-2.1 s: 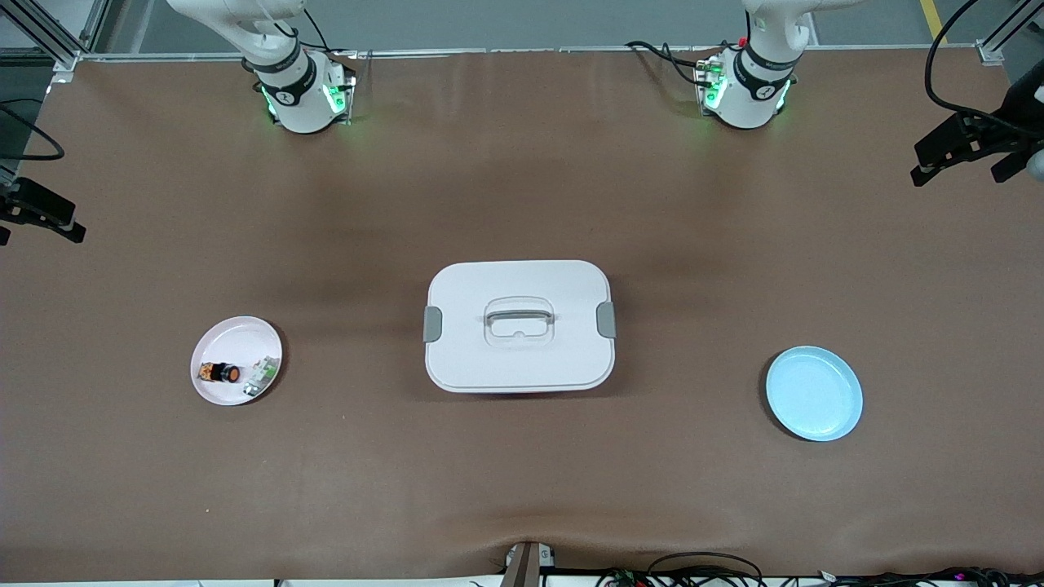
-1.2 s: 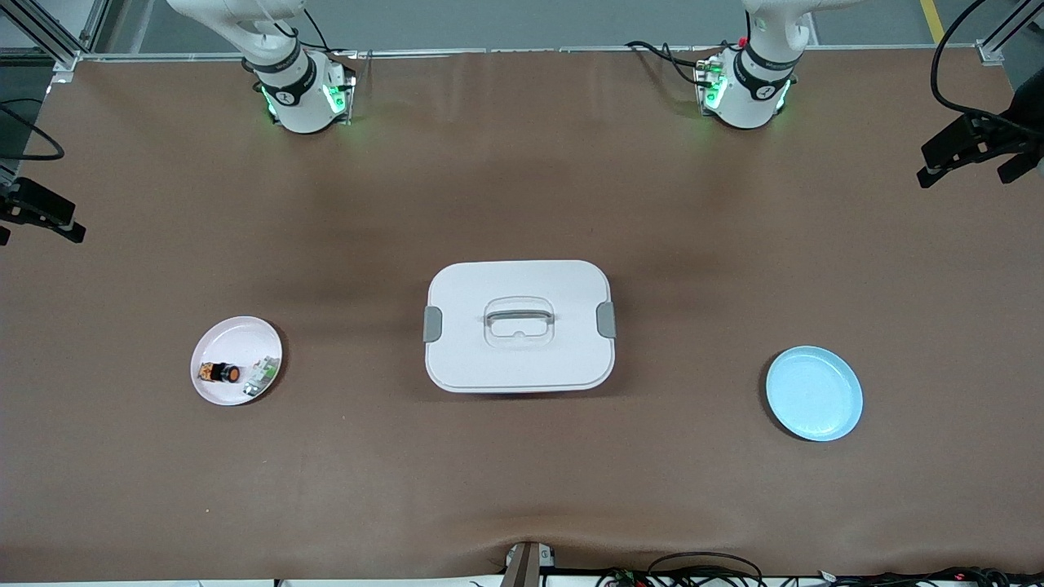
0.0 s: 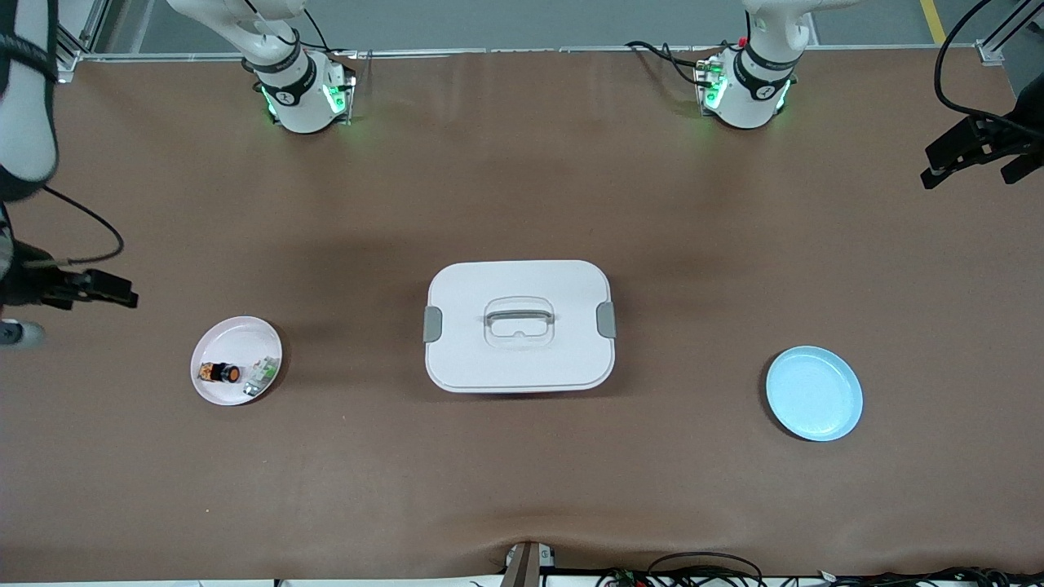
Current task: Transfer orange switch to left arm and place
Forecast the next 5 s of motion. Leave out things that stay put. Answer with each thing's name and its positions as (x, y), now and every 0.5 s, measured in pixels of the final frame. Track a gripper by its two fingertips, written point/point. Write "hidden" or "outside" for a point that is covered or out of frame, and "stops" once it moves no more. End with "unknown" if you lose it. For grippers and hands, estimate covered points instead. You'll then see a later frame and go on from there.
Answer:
orange and black switch: (219, 372) (219, 372) (219, 372) (219, 372) (219, 372) (219, 372) (219, 372) (219, 372) (219, 372) (239, 348) (268, 313)
robot's right gripper: (73, 304)/(133, 302) (143, 353)/(192, 353) (172, 370)/(214, 373) (180, 377)/(222, 380) (190, 368)/(231, 372) (194, 366)/(234, 369) (198, 364)/(237, 368) (205, 366)/(237, 369) (207, 367)/(236, 369) (218, 344)/(246, 347) (236, 298)/(262, 306)

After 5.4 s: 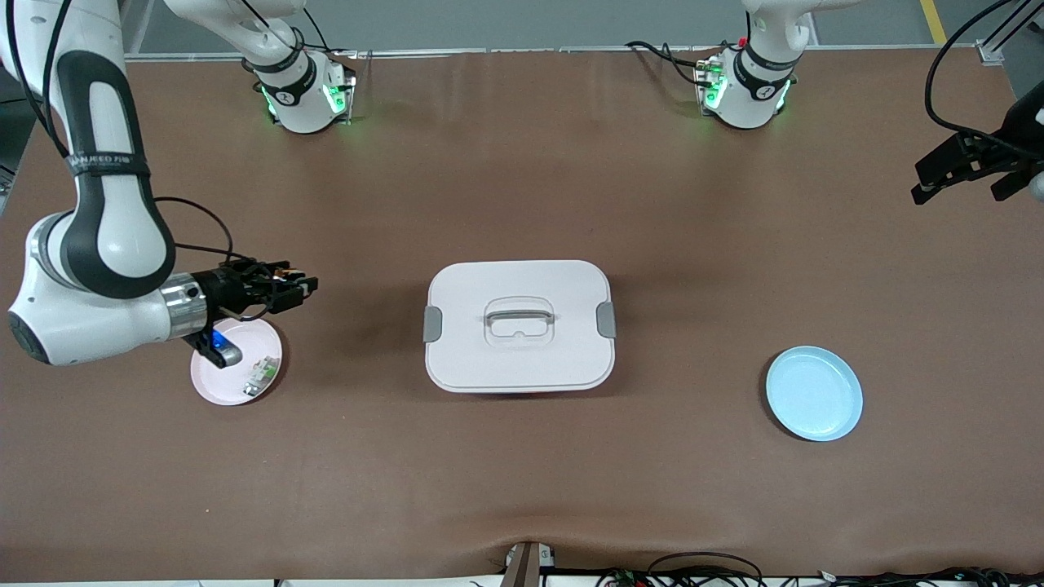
orange and black switch: (294, 282) (345, 255) (416, 238) (489, 225) (544, 218) (566, 218) stops
robot's left gripper: (917, 199)/(990, 195) (902, 197)/(973, 196) (837, 186)/(900, 197) (754, 176)/(817, 197) (691, 187)/(746, 216) (642, 197)/(690, 228) (612, 212)/(654, 239) (594, 212)/(632, 237) (575, 224)/(611, 247) (566, 219)/(600, 241) (561, 224)/(589, 242)
robot's right gripper: (292, 265)/(317, 280) (347, 239)/(371, 261) (423, 225)/(445, 253) (504, 216)/(521, 251) (563, 214)/(574, 251) (582, 215)/(591, 253) stops

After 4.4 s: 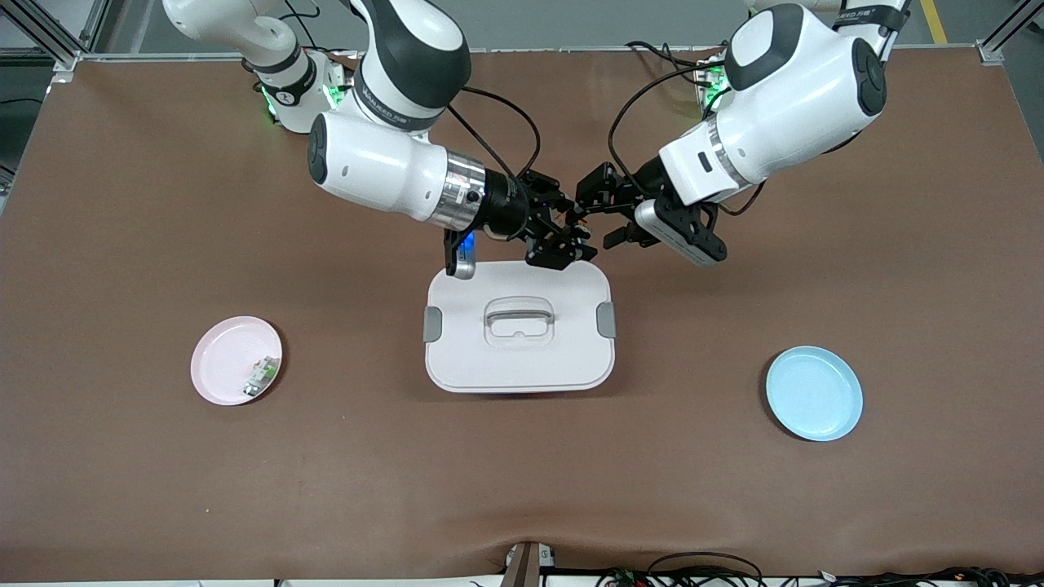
orange and black switch: (569, 218) (569, 218) (569, 218) (571, 220) (574, 225) (592, 247) (649, 283) (718, 315) (765, 338) (791, 360) (816, 371)
robot's left gripper: (567, 219)/(602, 242) (564, 224)/(594, 244) (558, 227)/(579, 241) (560, 230)/(575, 240) (560, 231)/(576, 241) (570, 241)/(585, 250) (634, 271)/(649, 280) (712, 308)/(727, 318) (757, 328)/(770, 340) (786, 350)/(797, 364) (817, 363)/(825, 379)
robot's right gripper: (585, 215)/(594, 252) (585, 215)/(594, 252) (585, 215)/(594, 253) (585, 216)/(594, 254) (583, 214)/(593, 256) (578, 212)/(589, 262) (521, 208)/(551, 243) (399, 228)/(445, 243) (319, 248)/(370, 252) (207, 261)/(260, 260) (136, 253)/(191, 250)

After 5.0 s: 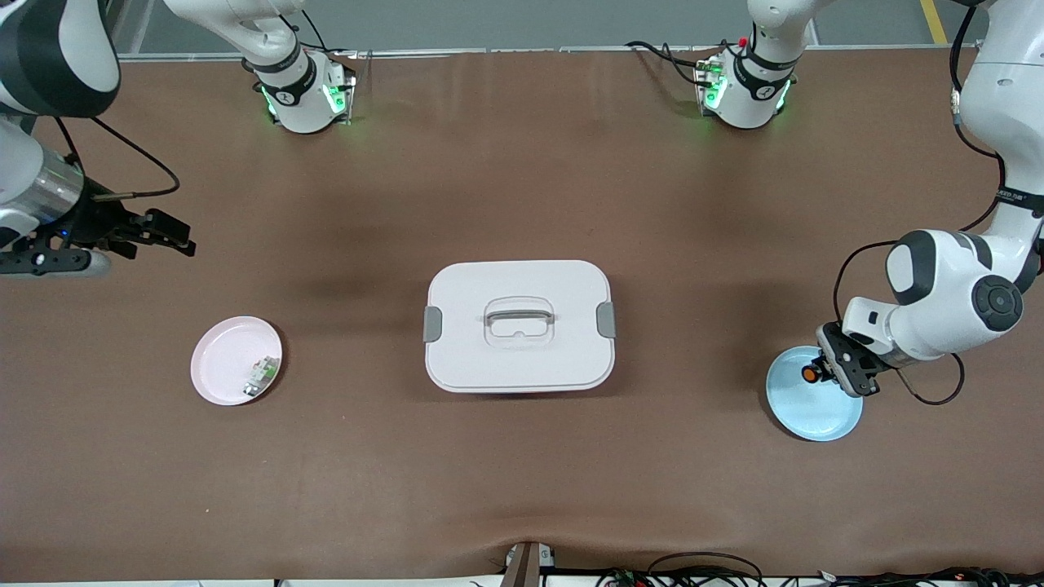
orange and black switch: (817, 372) (820, 380) (816, 390) stops
robot's left gripper: (817, 363)/(825, 379) (821, 373)/(827, 389) (816, 387)/(820, 402) (819, 386)/(825, 406) (823, 368)/(839, 412) (847, 367)/(869, 414) (887, 364)/(926, 410) (885, 353)/(939, 386) (889, 323)/(950, 341) (892, 287)/(959, 290) (904, 274)/(974, 273)
robot's right gripper: (135, 253)/(190, 250) (82, 246)/(142, 246) (53, 241)/(116, 243) (63, 248)/(125, 249) (32, 245)/(97, 247) (23, 241)/(90, 243) (22, 230)/(89, 232) stops

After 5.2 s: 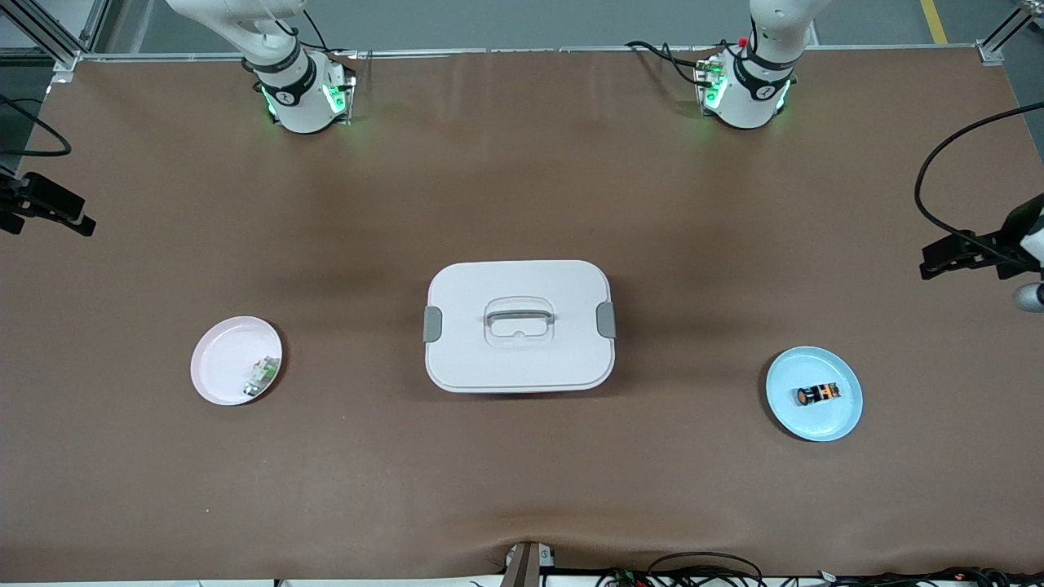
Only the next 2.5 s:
robot's left gripper: (925, 273)/(996, 273) (939, 268)/(1013, 269) (901, 232)/(980, 225) (903, 191)/(973, 183) (900, 164)/(972, 156) (897, 168)/(968, 160)

